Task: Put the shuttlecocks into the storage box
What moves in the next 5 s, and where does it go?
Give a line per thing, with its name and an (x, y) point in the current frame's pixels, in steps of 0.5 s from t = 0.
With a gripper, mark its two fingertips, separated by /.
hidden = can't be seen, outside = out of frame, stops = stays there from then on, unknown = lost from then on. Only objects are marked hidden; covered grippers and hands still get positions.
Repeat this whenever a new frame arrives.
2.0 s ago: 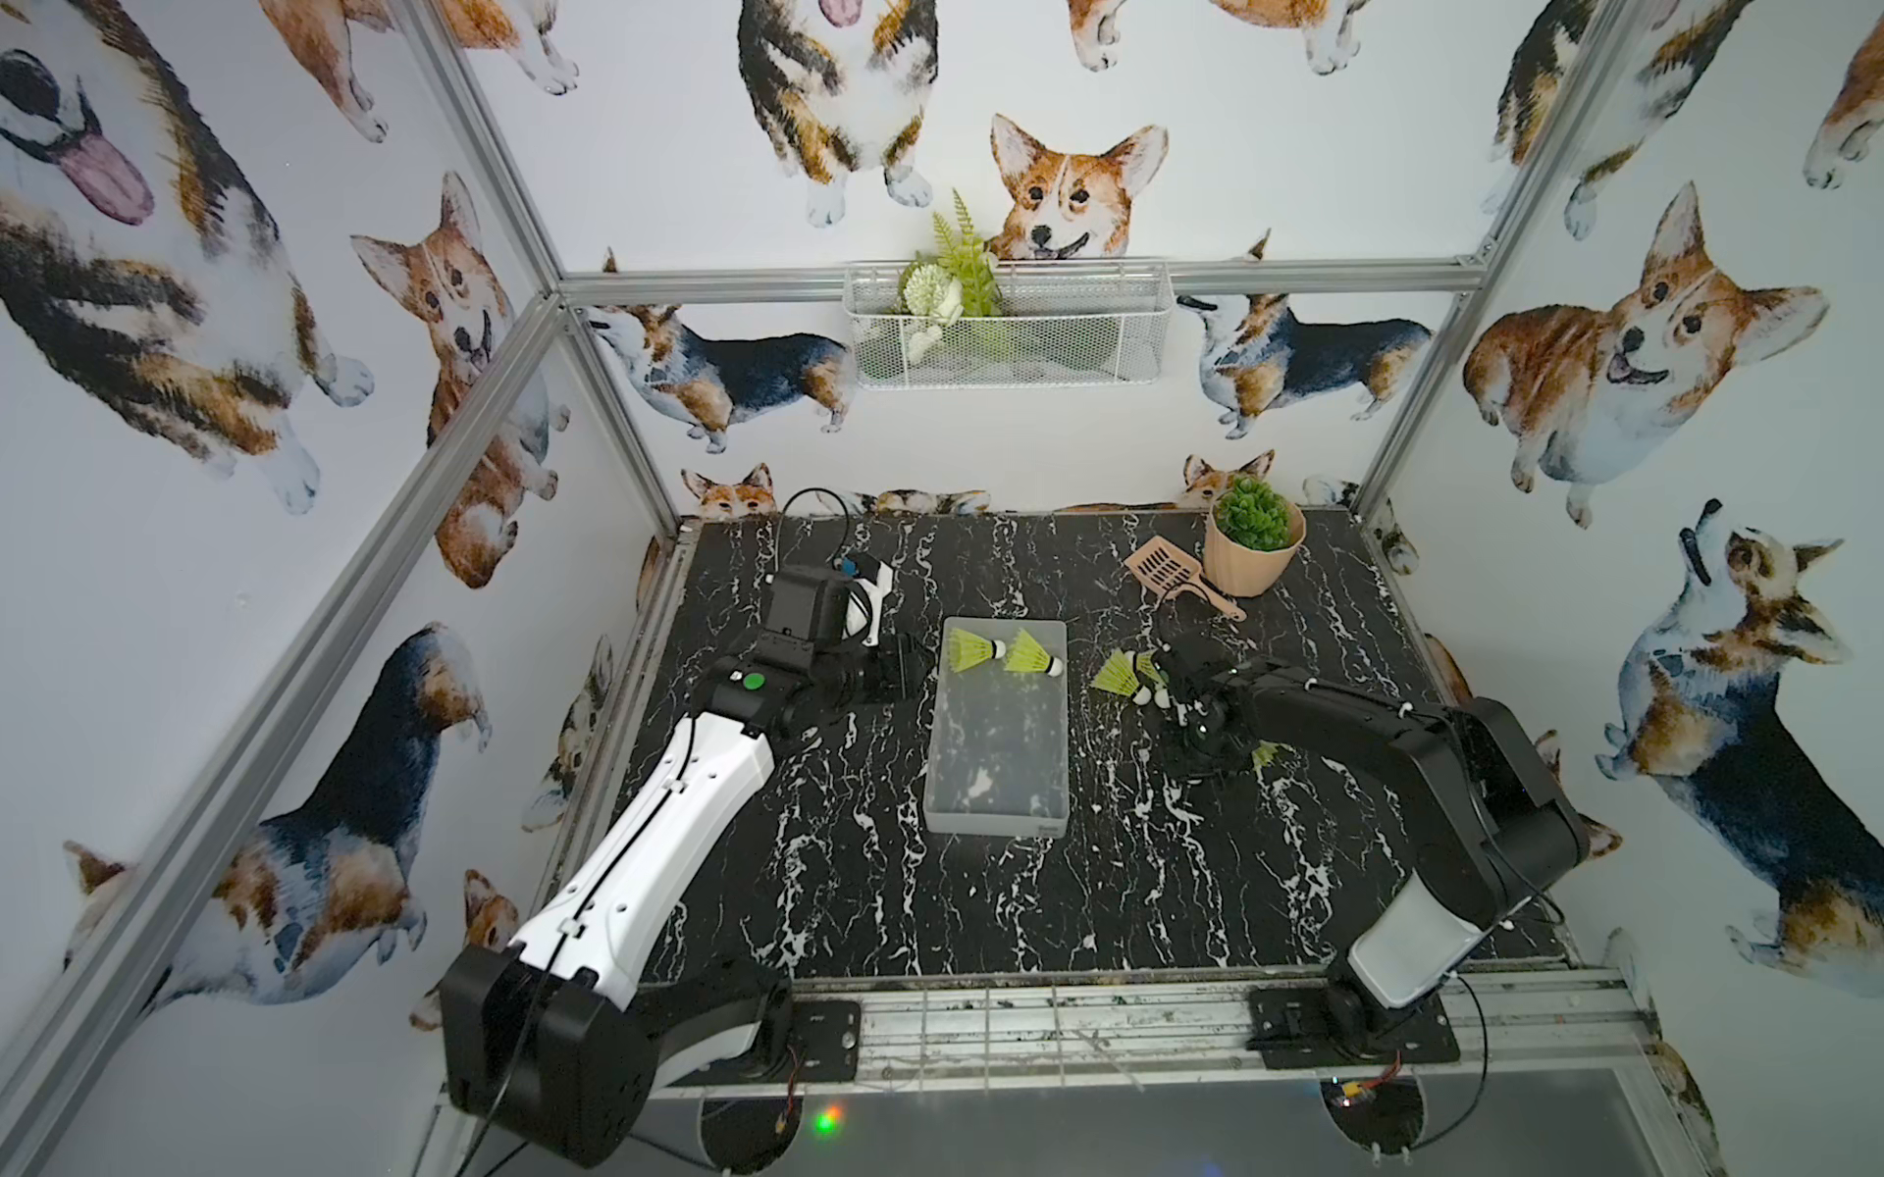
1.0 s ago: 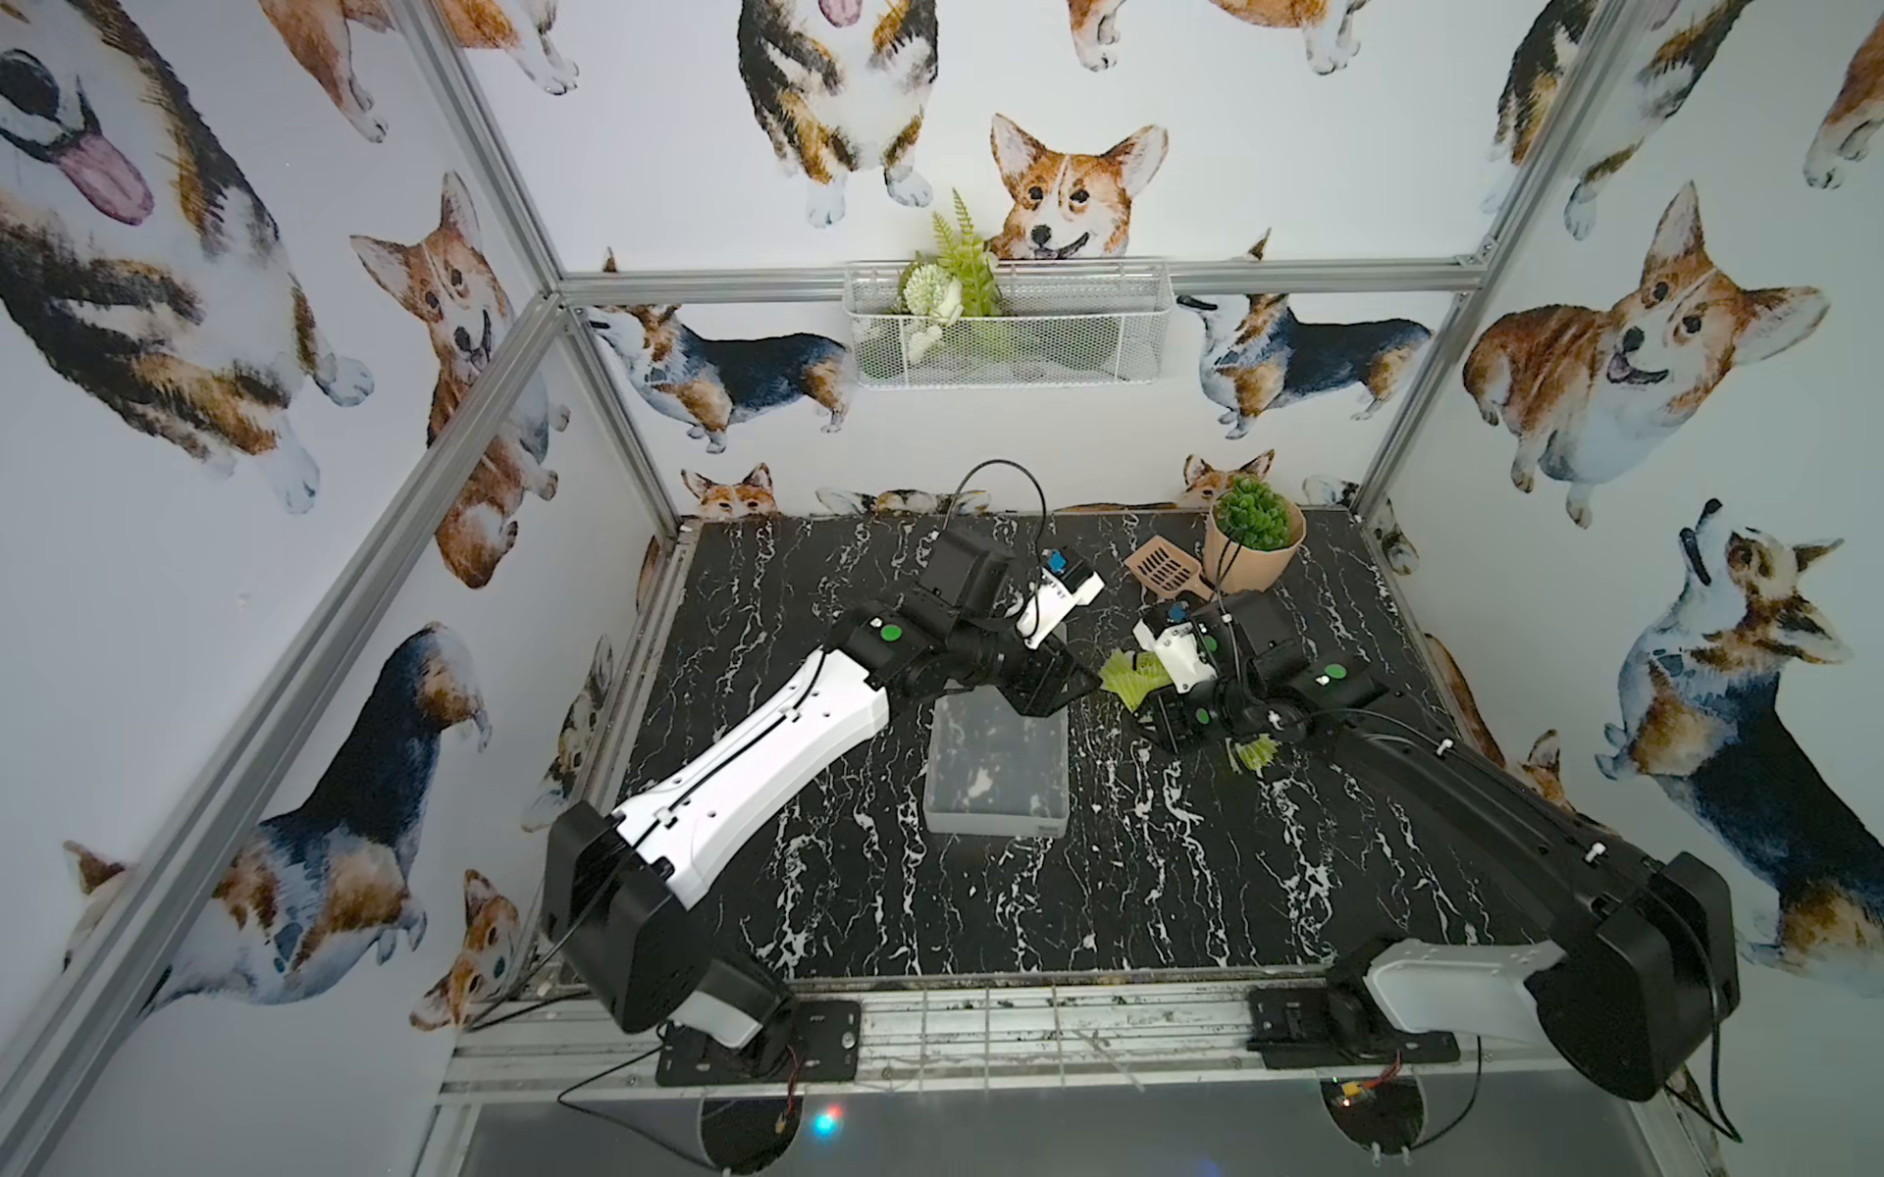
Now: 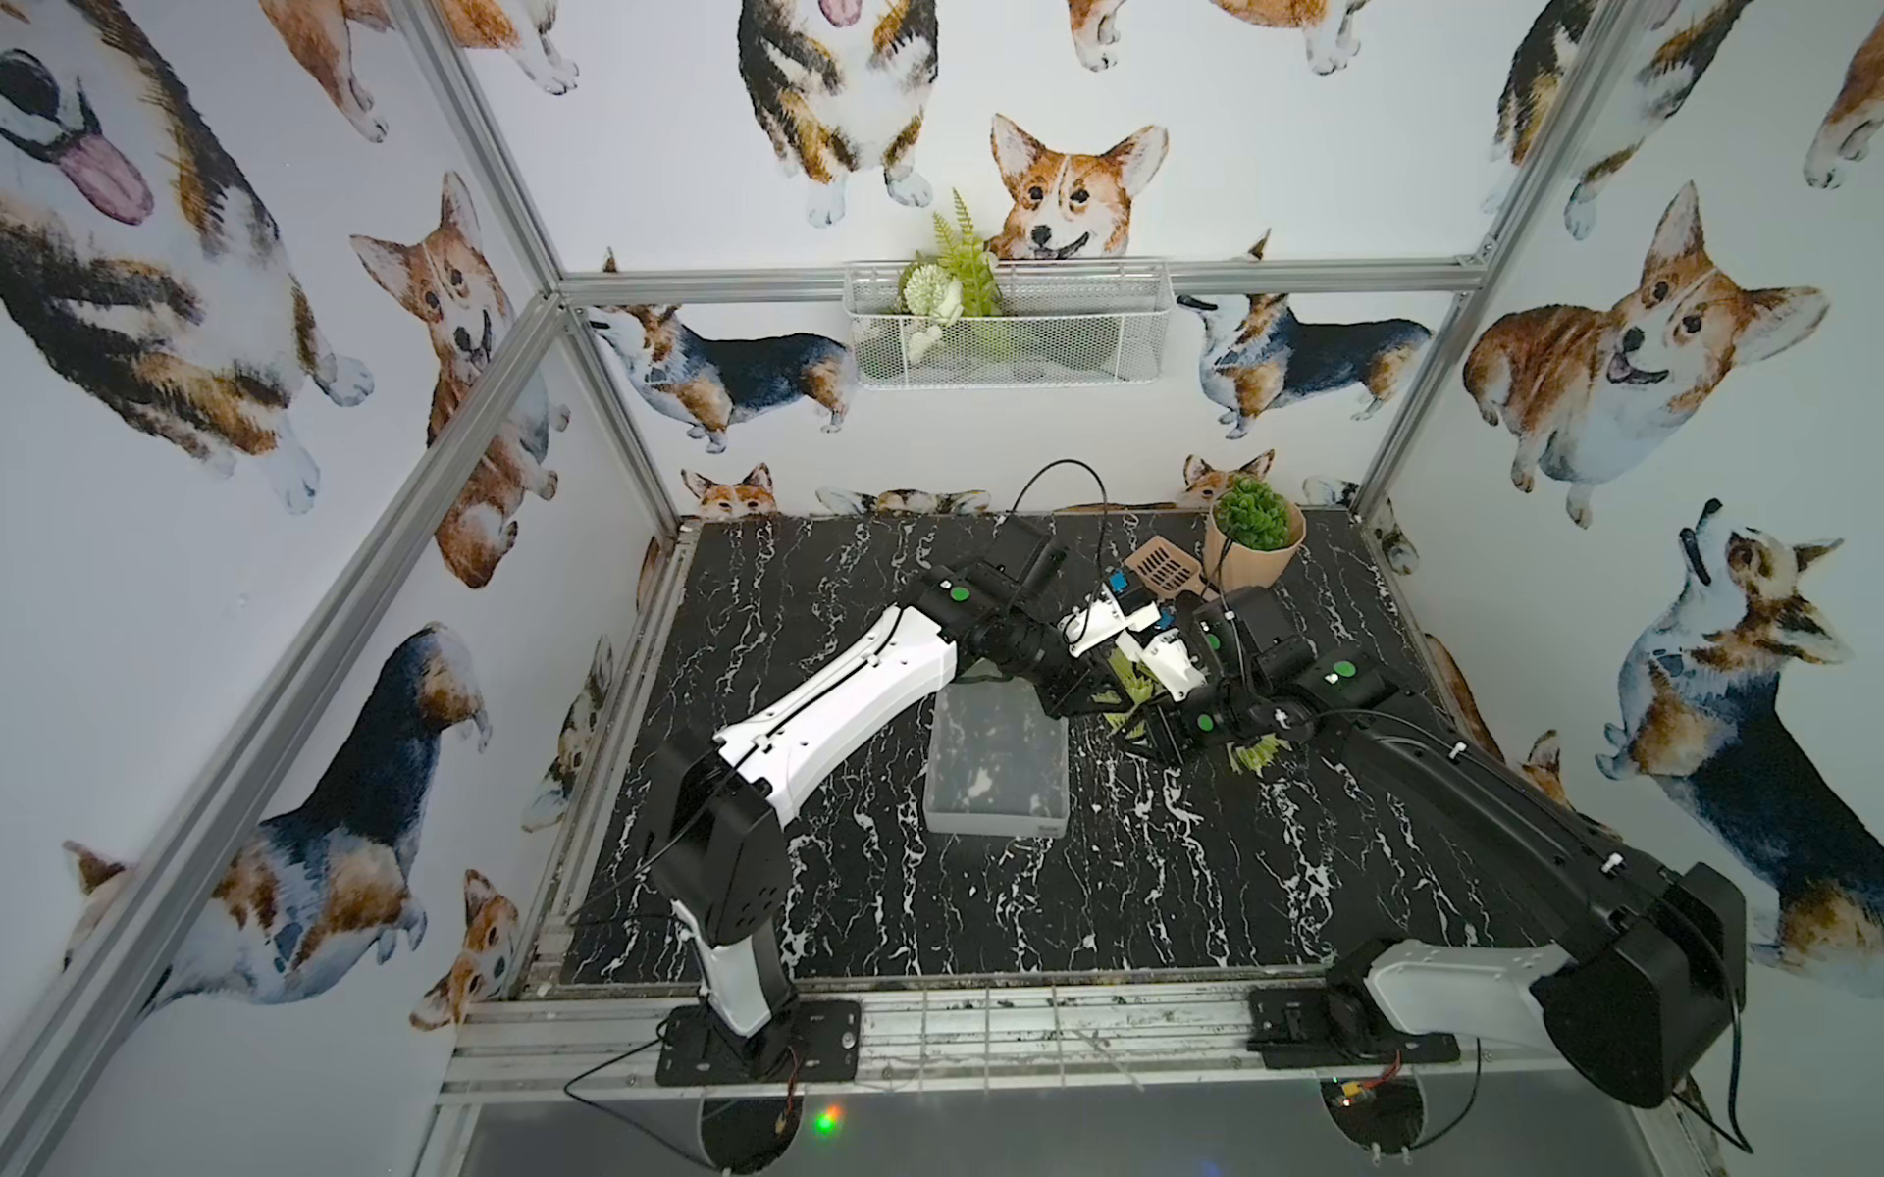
yellow-green shuttlecock: (1122, 694) (1097, 694) (1060, 681) (1031, 688) stops
left gripper: (1122, 697)/(1107, 712) (1095, 684)/(1083, 699) (1059, 666)/(1049, 685) (1031, 673)/(1024, 693) (1027, 681)/(1020, 703) (1031, 682)/(1020, 707) (1035, 677)/(1014, 711) (1038, 672)/(1008, 714) (1027, 657)/(1003, 703) (1013, 640)/(998, 689) (988, 639)/(979, 689)
right gripper: (1119, 733)/(1133, 706) (1138, 744)/(1147, 708) (1173, 751)/(1173, 711) (1186, 753)/(1183, 712) (1188, 755)/(1185, 713) (1189, 756)/(1186, 715) (1189, 756)/(1186, 715) (1189, 756)/(1186, 715) (1200, 756)/(1196, 714) (1213, 756)/(1208, 713) (1223, 752)/(1217, 709)

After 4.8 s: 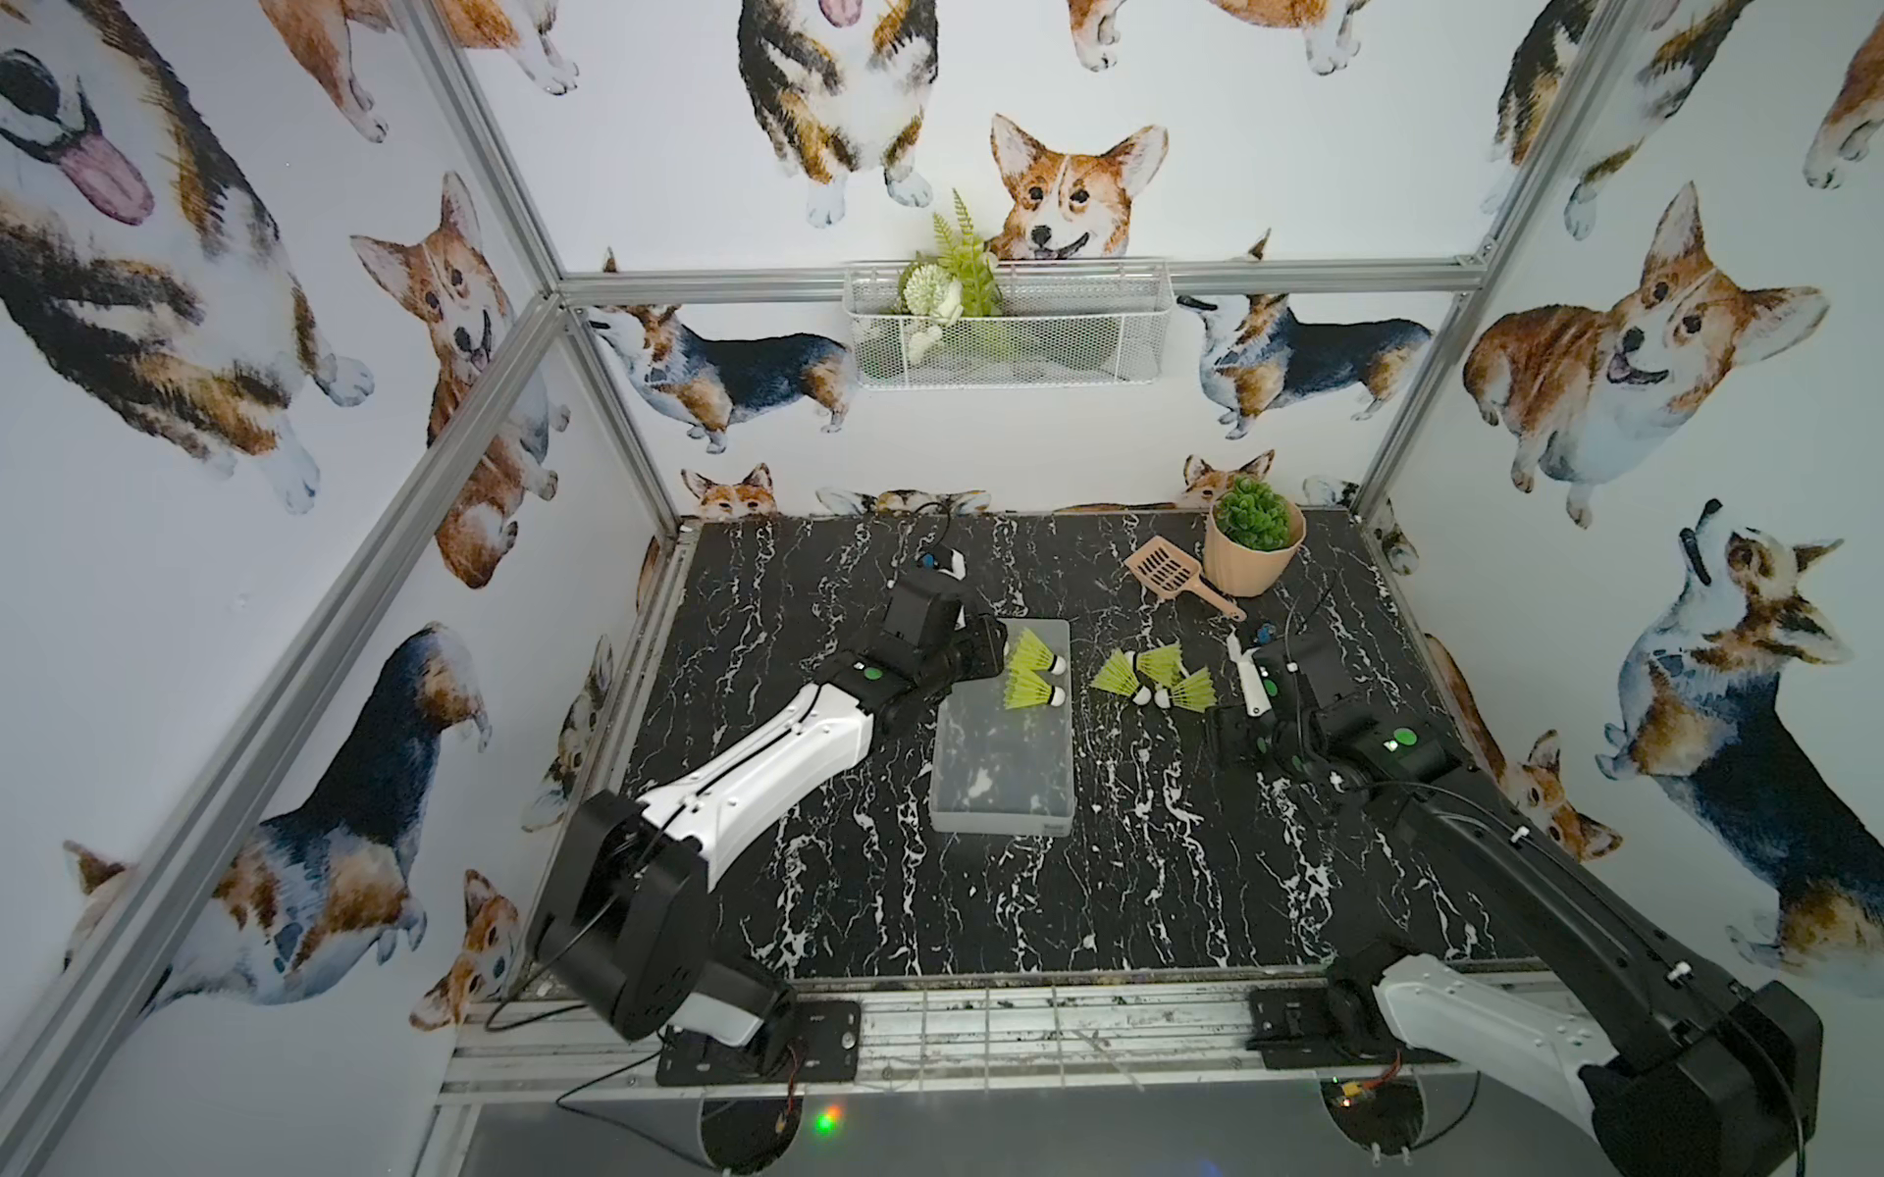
yellow-green shuttlecock: hidden hidden (1254, 753) hidden hidden hidden hidden hidden hidden hidden (1164, 762)
left gripper: (1004, 630)/(995, 680) (965, 654)/(956, 704) (926, 678)/(917, 728) (921, 684)/(912, 734) (925, 685)/(916, 735) (928, 685)/(919, 735) (929, 684)/(920, 734) (930, 683)/(921, 733) (930, 683)/(921, 733) (930, 683)/(921, 733) (971, 692)/(955, 740)
right gripper: (1222, 756)/(1216, 712) (1224, 747)/(1218, 705) (1227, 737)/(1221, 699) (1216, 737)/(1210, 699) (1201, 740)/(1195, 701) (1190, 741)/(1184, 704) (1194, 739)/(1187, 706) (1198, 737)/(1190, 708) (1196, 739)/(1188, 712) (1172, 757)/(1165, 729) (1174, 767)/(1169, 735)

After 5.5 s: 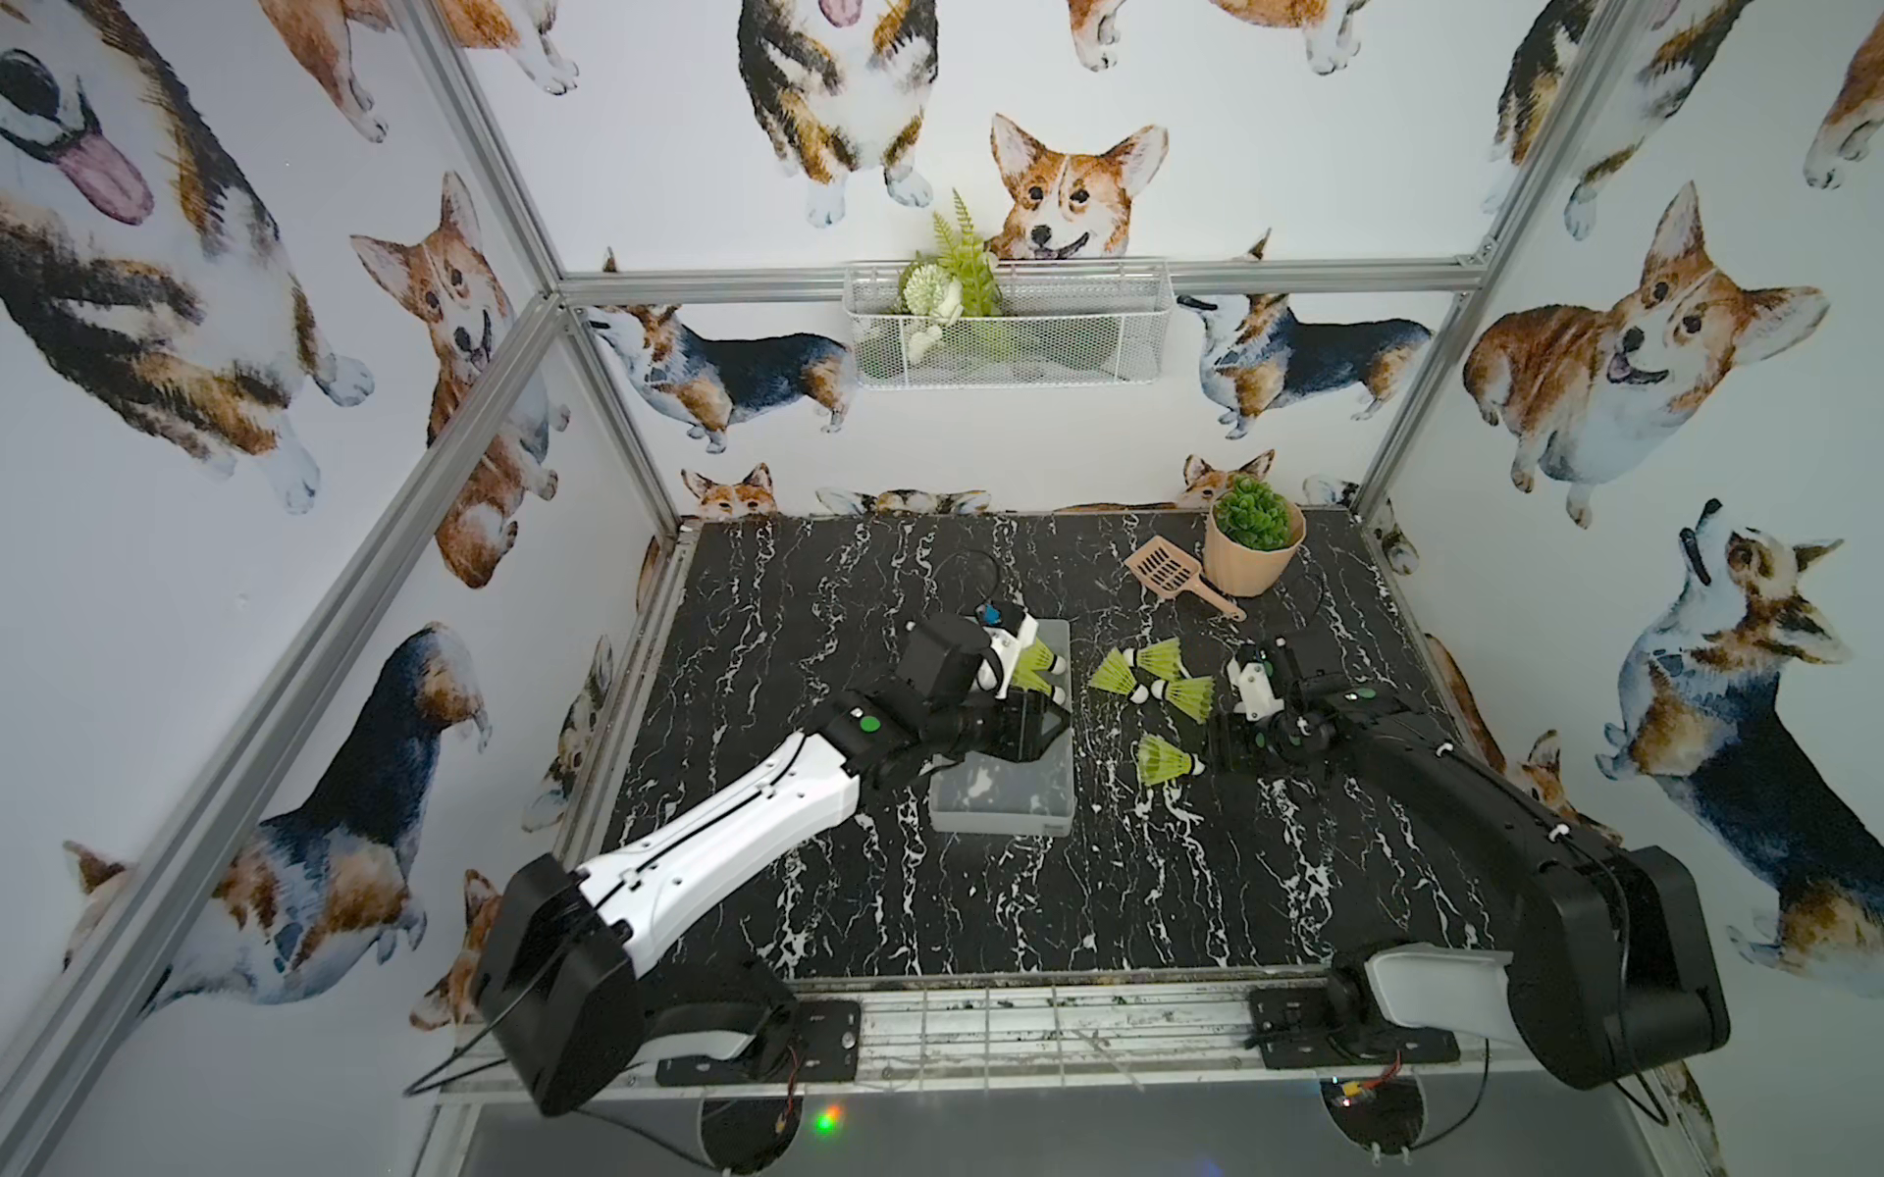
yellow-green shuttlecock: (1166, 762) (1166, 760) (1165, 758) (1164, 755) (1147, 738) (1069, 662) (995, 668) (980, 682) stops
left gripper: (1071, 715)/(1039, 759) (1132, 728)/(1113, 770) (1168, 737)/(1156, 774) (1165, 741)/(1155, 767) (1146, 730)/(1138, 747) (1064, 656)/(1058, 674) (992, 658)/(986, 676) (978, 670)/(971, 687) stops
right gripper: (1216, 765)/(1213, 727) (1212, 765)/(1209, 727) (1209, 762)/(1206, 725) (1206, 756)/(1205, 719) (1208, 749)/(1208, 713) (1227, 743)/(1229, 700) stops

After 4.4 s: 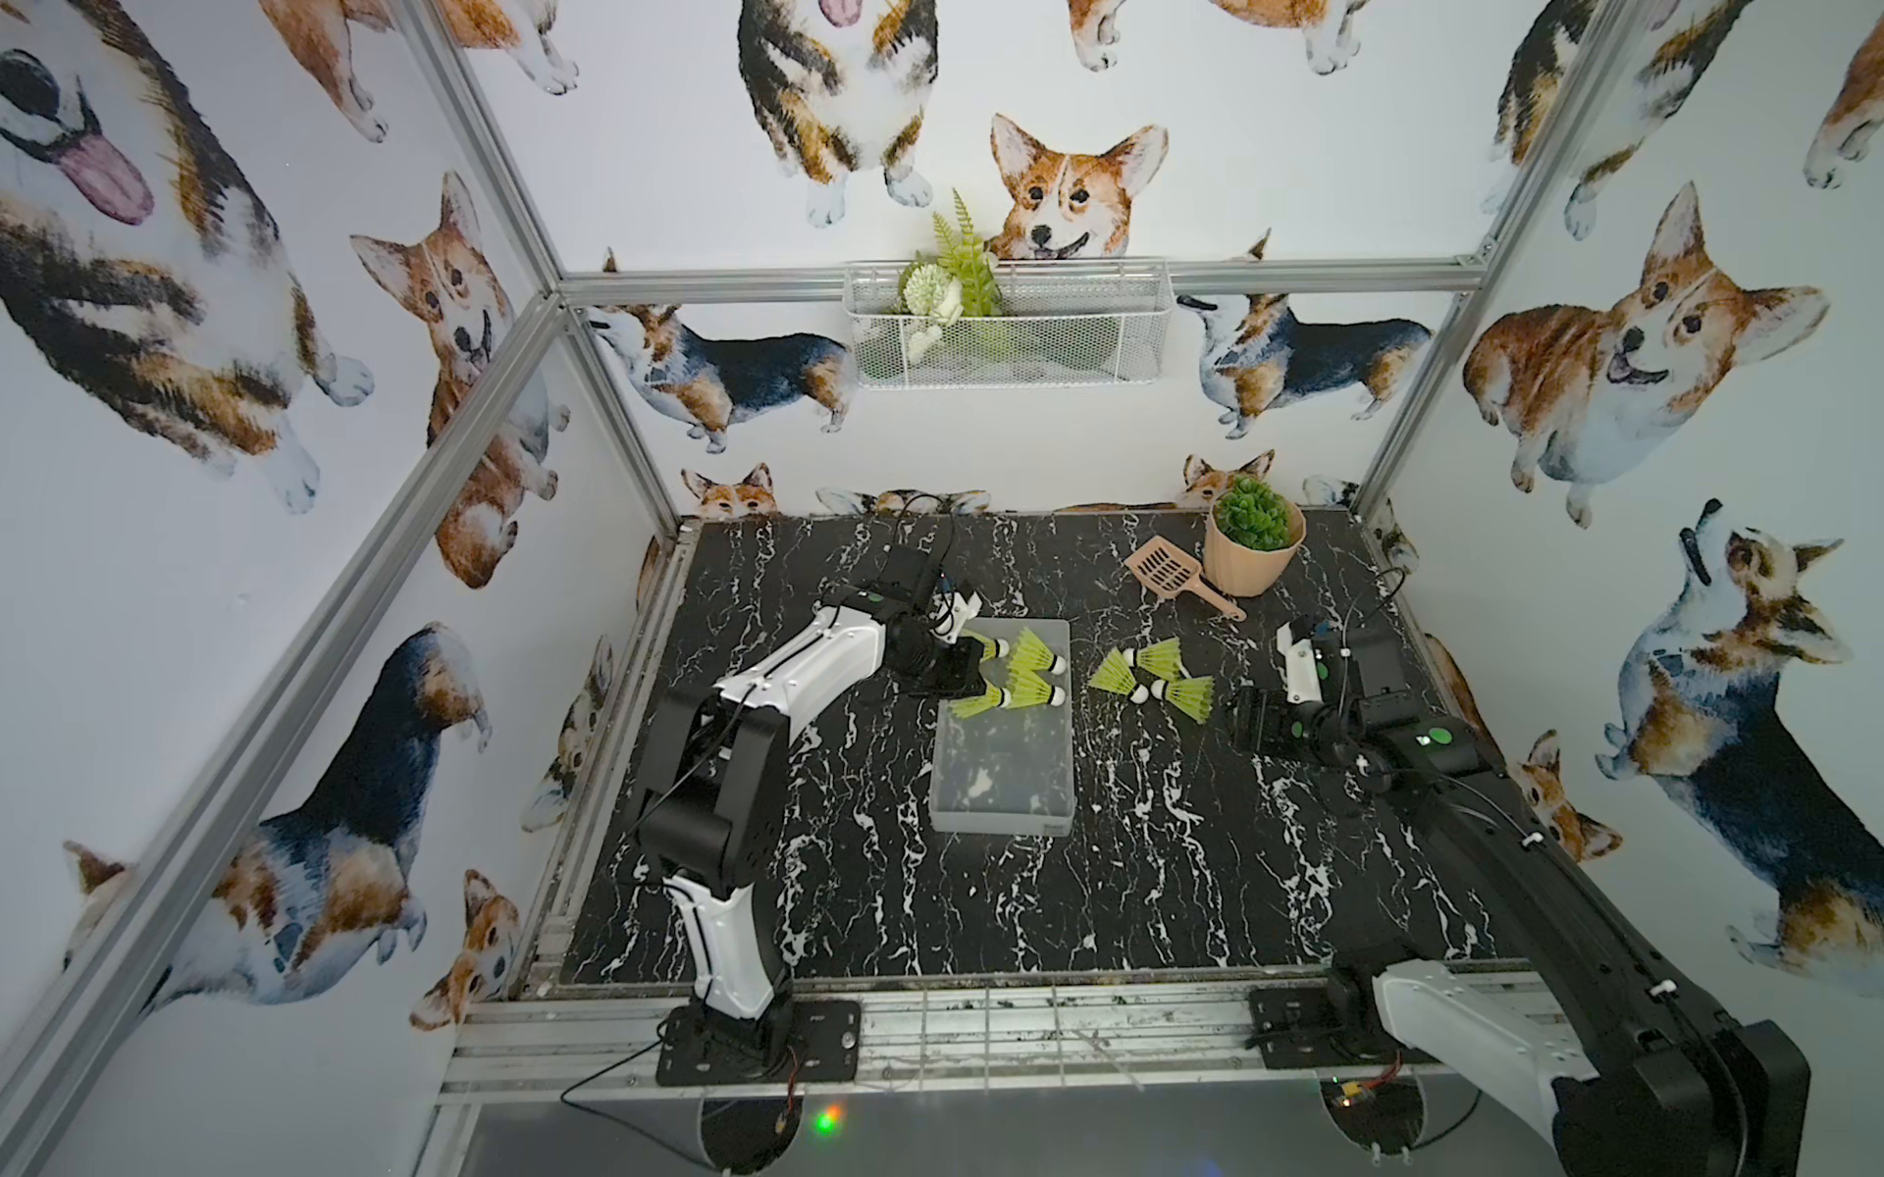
yellow-green shuttlecock: hidden hidden hidden hidden hidden hidden (1281, 727) (1276, 727) (1248, 715) (1233, 728) (1216, 765)
left gripper: (983, 683)/(974, 700) (988, 680)/(977, 698) (989, 677)/(977, 695) (989, 666)/(972, 694) (979, 647)/(962, 682) (960, 624)/(945, 665) (889, 648)/(881, 692) (869, 658)/(863, 705) stops
right gripper: (1233, 742)/(1239, 694) (1233, 742)/(1239, 694) (1233, 742)/(1239, 694) (1233, 742)/(1239, 694) (1237, 742)/(1241, 695) (1245, 744)/(1245, 697) (1267, 735)/(1262, 697) (1272, 730)/(1268, 707) (1257, 730)/(1260, 712) (1244, 745)/(1250, 728) (1220, 778)/(1224, 760)

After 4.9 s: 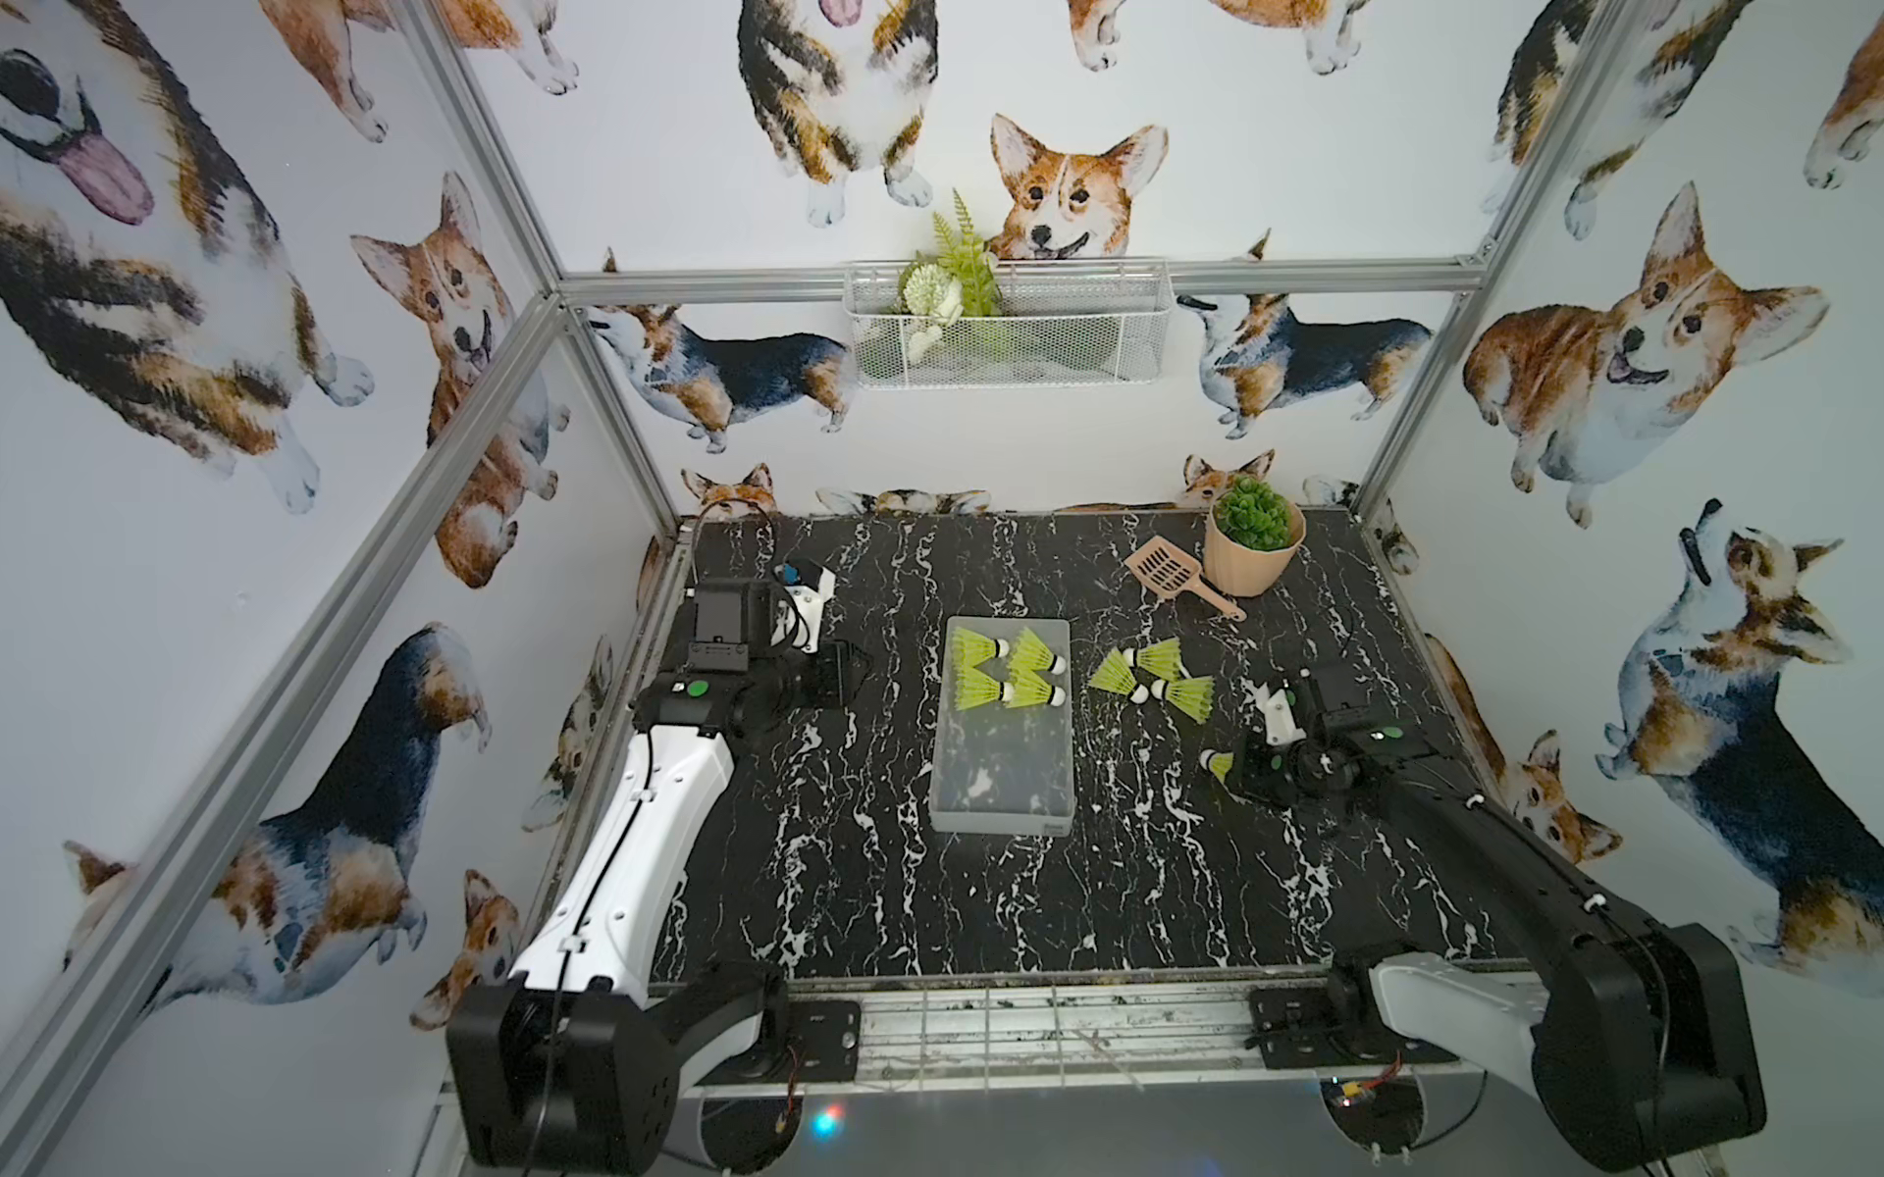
yellow-green shuttlecock: (1222, 765) (1196, 764) (1172, 762) (1172, 762) (1169, 762) (1160, 736) (1172, 724) (1164, 722) (1161, 717) (1159, 708) (1147, 702)
left gripper: (868, 659)/(862, 706) (868, 659)/(862, 706) (868, 659)/(862, 706) (868, 659)/(862, 706) (868, 659)/(862, 706) (868, 659)/(862, 706) (868, 659)/(862, 706) (868, 659)/(862, 706) (868, 659)/(862, 706) (875, 659)/(867, 706) (954, 669)/(928, 712)
right gripper: (1228, 780)/(1233, 762) (1188, 772)/(1186, 750) (1153, 763)/(1144, 736) (1181, 733)/(1177, 697) (1181, 765)/(1169, 736) (1148, 747)/(1145, 727) (1169, 739)/(1166, 718) (1169, 737)/(1168, 716) (1170, 733)/(1171, 712) (1168, 727)/(1170, 706) (1155, 723)/(1158, 703)

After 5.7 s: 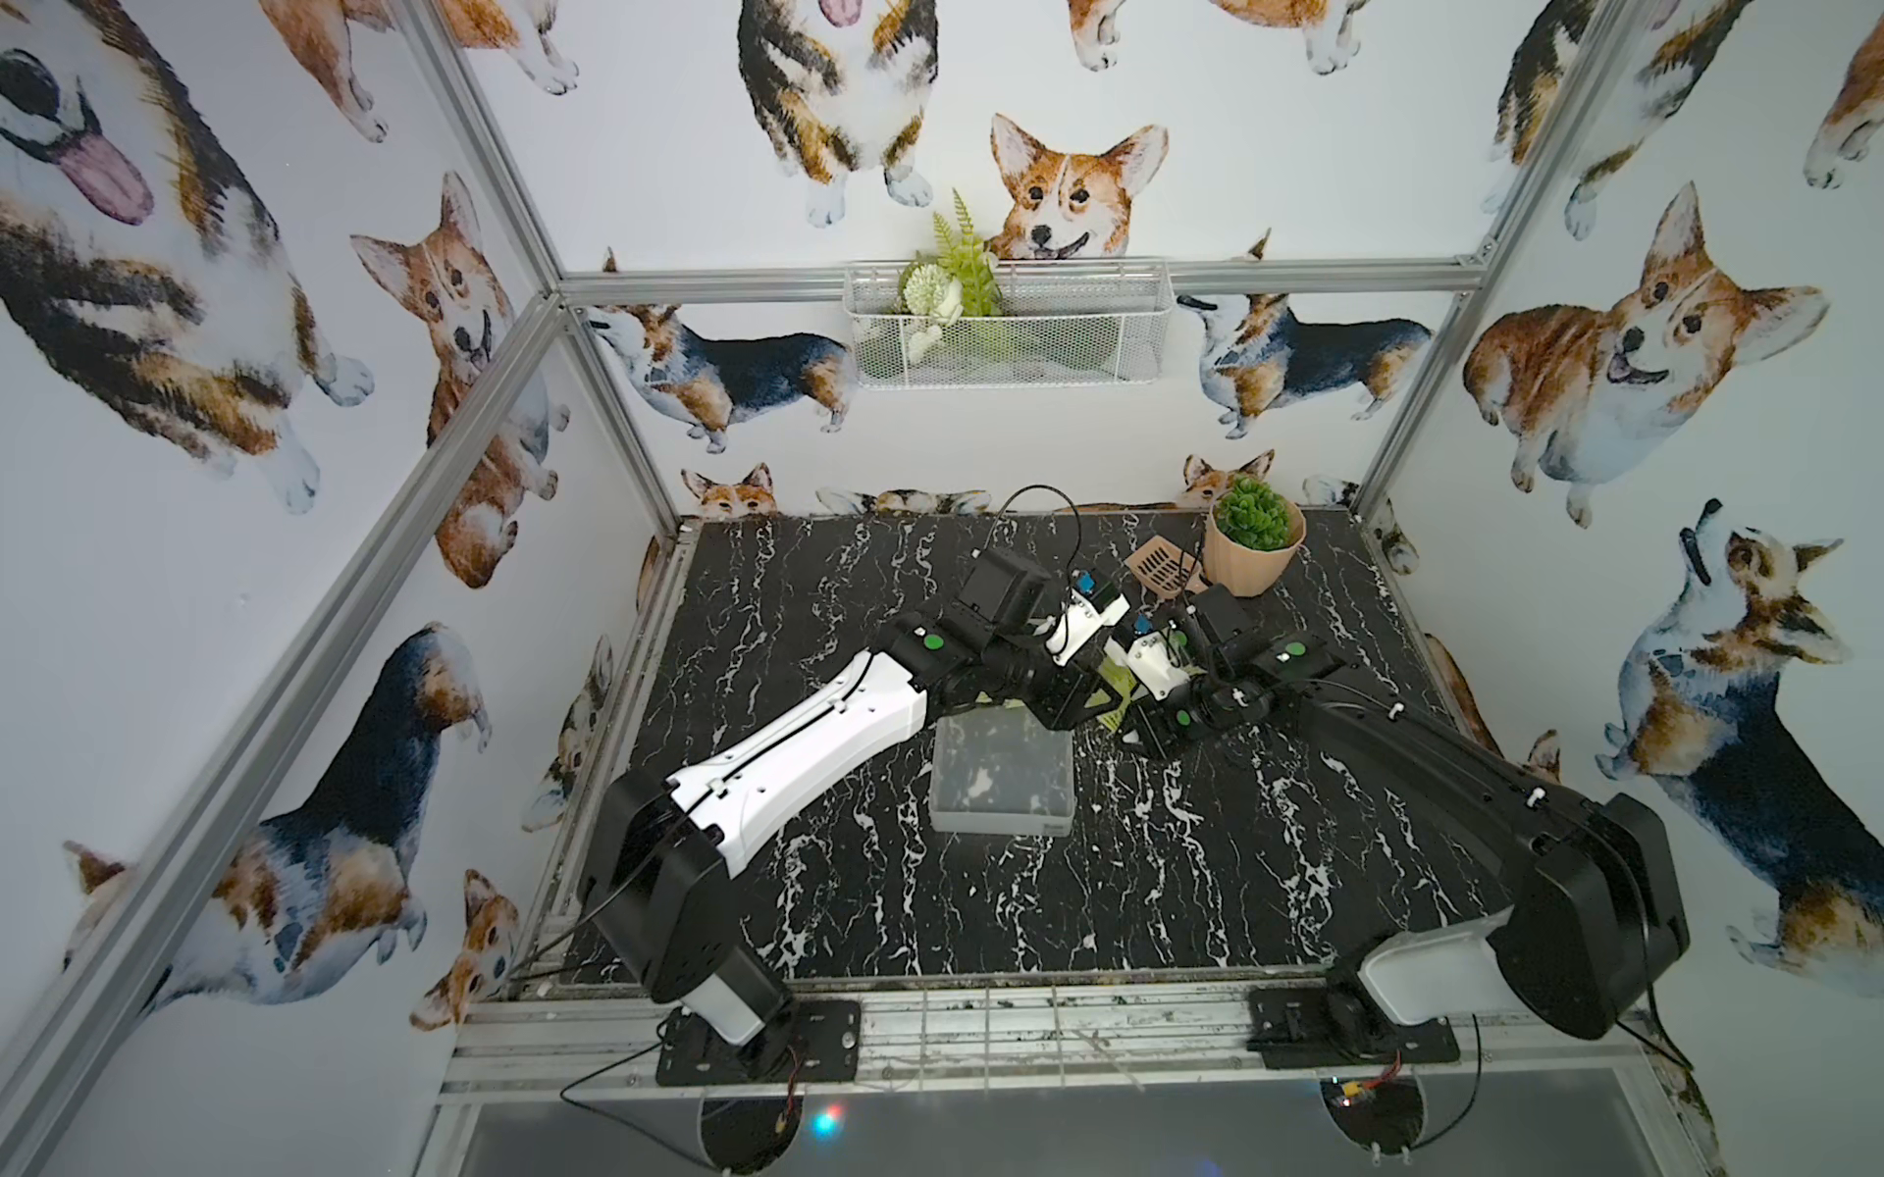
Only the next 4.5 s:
yellow-green shuttlecock: (1116, 712) (1113, 709) (1108, 711) (1079, 710) (1036, 714) (1024, 731) stops
left gripper: (1122, 694)/(1080, 730) (1122, 700)/(1092, 724) (1108, 702)/(1095, 715) (1077, 696)/(1064, 713) (1033, 699)/(1022, 720) (1020, 718)/(1011, 737) (1024, 724)/(1016, 742) (1030, 721)/(1018, 742) (1034, 718)/(1014, 744) (1036, 712)/(1005, 751)
right gripper: (1119, 736)/(1127, 718) (1119, 736)/(1127, 718) (1125, 746)/(1130, 715) (1144, 754)/(1141, 713) (1167, 750)/(1164, 708) stops

